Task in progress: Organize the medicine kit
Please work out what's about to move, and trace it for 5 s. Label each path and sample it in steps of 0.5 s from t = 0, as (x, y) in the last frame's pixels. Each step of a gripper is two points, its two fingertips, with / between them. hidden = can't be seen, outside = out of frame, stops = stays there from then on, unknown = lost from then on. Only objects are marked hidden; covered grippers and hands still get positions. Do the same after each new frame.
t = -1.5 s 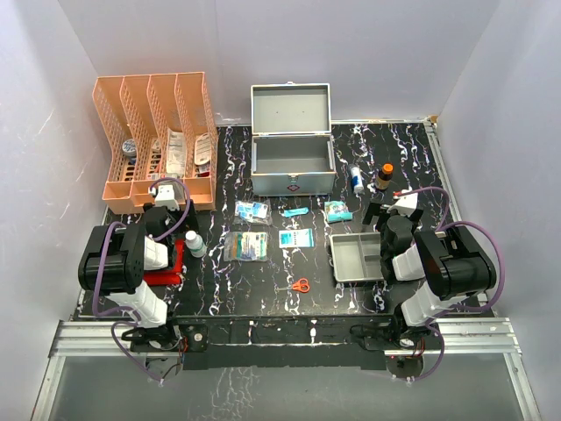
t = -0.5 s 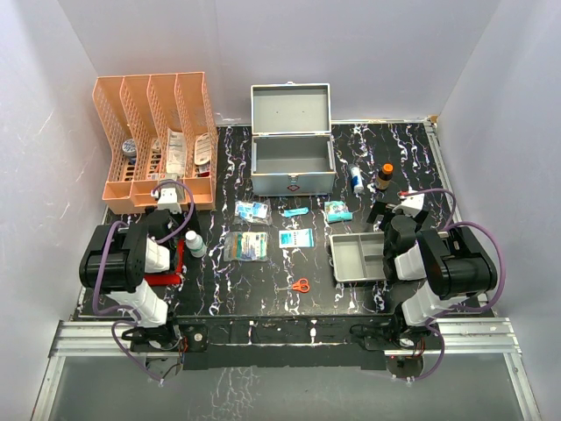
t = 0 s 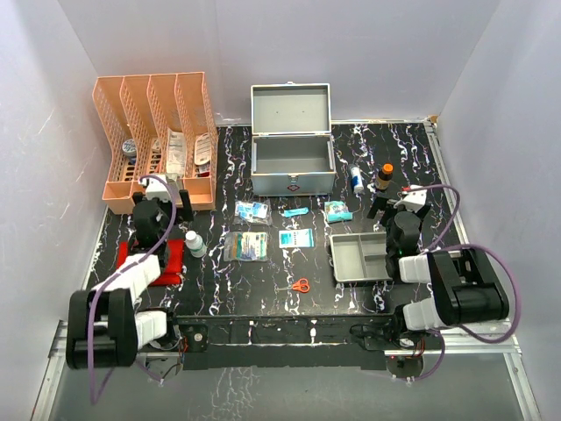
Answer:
red first aid pouch: (150, 262) (150, 262) (150, 262) (150, 262) (150, 262) (151, 262) (151, 257) (148, 246) (143, 222) (158, 179) (201, 146)
robot's left gripper: (157, 200)/(188, 198) (141, 210)/(172, 200) (144, 252)/(166, 227) (140, 279)/(155, 249) (141, 285)/(153, 256) (145, 285)/(153, 263) (150, 275)/(150, 274) (147, 274)/(148, 273) (126, 238)/(127, 237) (135, 180)/(136, 180) (202, 150)/(203, 150)
robot's right gripper: (378, 197)/(409, 204) (378, 183)/(408, 189) (373, 199)/(403, 204) (370, 197)/(400, 200) (367, 183)/(398, 186) (369, 183)/(400, 185) (372, 177)/(404, 180) (372, 170)/(402, 174) (360, 188)/(385, 191) (344, 161)/(366, 161) (294, 143)/(311, 140)

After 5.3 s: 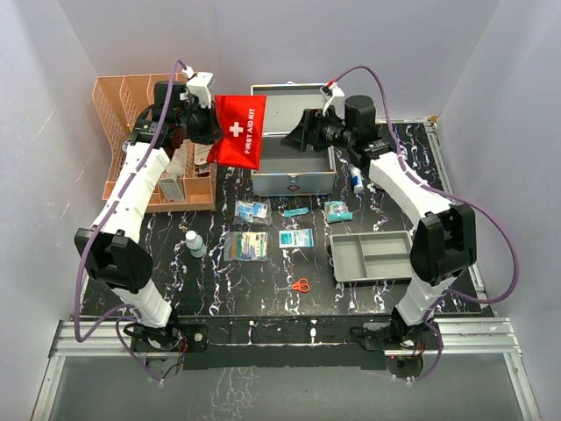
red first aid pouch: (234, 132) (241, 132) (247, 134) (254, 134) (266, 127) (259, 124) (259, 124) (259, 124) (258, 124) (256, 123) (238, 118)
robot's left gripper: (223, 134)/(224, 134) (232, 135)/(233, 135) (239, 132)/(240, 133) (225, 130)/(243, 133) (202, 125)/(217, 125) (218, 118)/(227, 120) (223, 120)/(228, 121) (232, 125)/(236, 126) (239, 125)/(240, 126) (242, 124)/(242, 125) (225, 121)/(226, 121)
robot's right gripper: (281, 141)/(297, 138) (259, 130)/(273, 127) (257, 131)/(263, 130) (262, 139)/(263, 139) (270, 127)/(270, 127) (267, 124)/(267, 124) (267, 124)/(267, 124) (267, 124)/(267, 124) (266, 125)/(266, 124) (264, 125)/(264, 125) (273, 121)/(282, 124)

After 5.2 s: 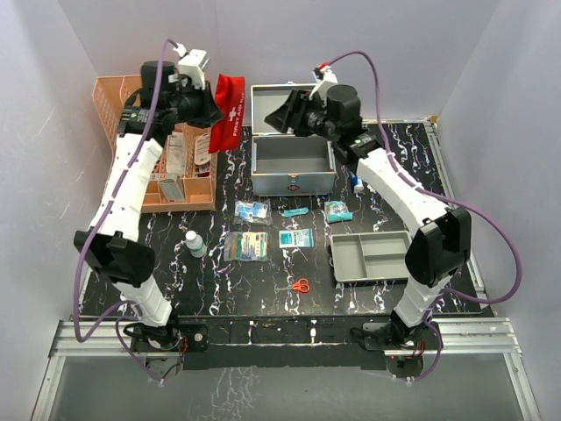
red first aid pouch: (225, 114) (233, 125) (232, 123) (234, 122) (239, 122) (238, 123) (233, 126) (226, 132) (222, 139) (218, 147) (221, 153)
robot's left gripper: (223, 115)/(224, 115) (232, 126)/(233, 127) (231, 124)/(232, 124) (235, 123)/(235, 123) (242, 123)/(243, 124) (217, 120)/(218, 120) (208, 114)/(209, 115) (206, 122)/(207, 122) (203, 128)/(204, 129) (207, 138)/(208, 139) (211, 146)/(212, 146)
robot's right gripper: (266, 118)/(281, 120) (248, 119)/(268, 121) (245, 116)/(265, 118) (237, 119)/(257, 121) (245, 122)/(246, 122) (255, 127)/(257, 127) (253, 129)/(258, 129) (250, 125)/(265, 126) (293, 212)/(306, 207) (296, 265)/(305, 255) (299, 275)/(302, 266)

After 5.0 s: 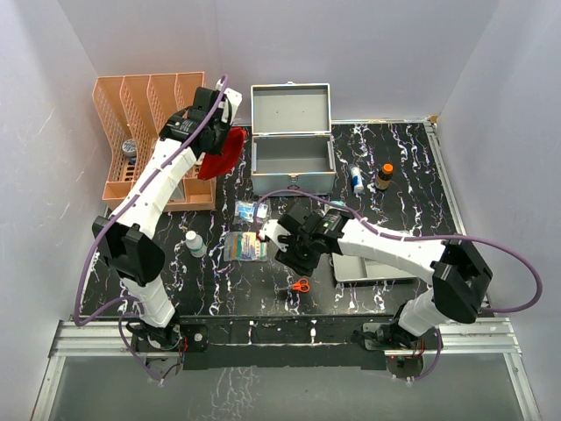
red first aid pouch: (221, 153) (221, 155) (223, 155) (223, 157) (224, 158) (225, 161) (225, 163) (225, 166) stops
robot's left gripper: (211, 145)/(212, 146) (211, 147)/(211, 148) (213, 148)/(214, 148) (214, 149)/(215, 150) (215, 150)/(216, 151) (215, 153)/(216, 153) (216, 154)/(217, 154) (216, 160)/(217, 160) stops
robot's right gripper: (298, 274)/(302, 265) (303, 281)/(303, 275) (303, 285)/(302, 280) (301, 290)/(300, 285) (298, 288)/(298, 282) (301, 281)/(301, 275) stops

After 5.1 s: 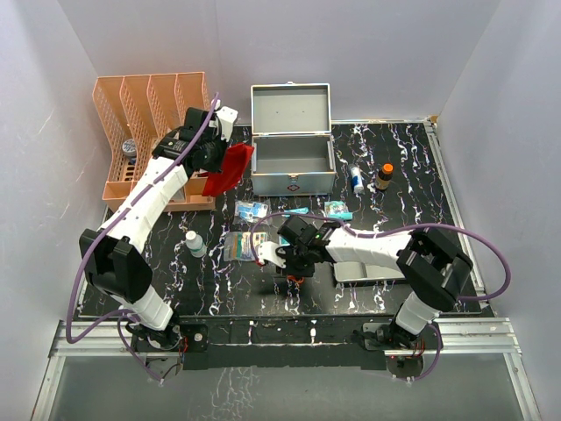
red first aid pouch: (227, 169) (225, 168) (225, 168) (224, 167) (221, 162) (215, 152) (214, 149) stops
orange-handled scissors: (293, 277) (291, 276) (290, 274) (284, 249) (264, 208) (228, 170) (222, 152) (223, 151) (224, 151) (223, 149) hidden
robot's left gripper: (216, 163)/(217, 163) (215, 162)/(216, 162) (215, 162)/(216, 162) (214, 161)/(215, 162) (214, 158)/(215, 158) (203, 144)/(204, 145) stops
robot's right gripper: (296, 278)/(296, 275) (294, 276)/(294, 275) (298, 281)/(298, 279) (287, 256)/(288, 254) (265, 202)/(266, 201) (229, 172)/(231, 172) (223, 154)/(224, 155) (231, 155)/(232, 156) (227, 151)/(228, 152) (225, 151)/(226, 152) (222, 145)/(223, 146)

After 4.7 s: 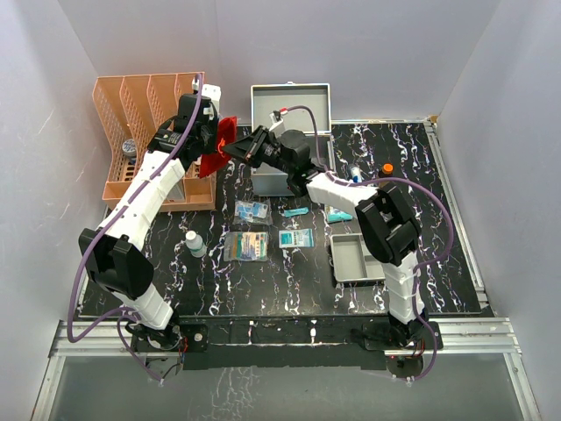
red first aid pouch: (217, 146) (217, 147) (218, 149) (217, 152) (213, 154) (209, 157) (209, 158) (210, 159) stops
clear bag of colorful bandages: (245, 246) (245, 246) (245, 246) (245, 246) (245, 246) (245, 246) hidden hidden hidden hidden (263, 239)
robot's left gripper: (205, 142)/(206, 142) (206, 142)/(207, 142) (206, 143)/(207, 143) (204, 145)/(205, 145) (200, 147)/(201, 147) (196, 151)/(197, 151) (197, 152)/(198, 152) (197, 154)/(198, 155) stops
robot's right gripper: (224, 147)/(224, 148) (222, 147)/(225, 151) (226, 151)/(230, 154) (258, 181)/(268, 179) (261, 239)/(267, 227) (246, 258)/(248, 243) (249, 264)/(251, 249) (255, 249)/(255, 245) (260, 251)/(260, 249) (261, 263)/(263, 254) (268, 253)/(270, 244)

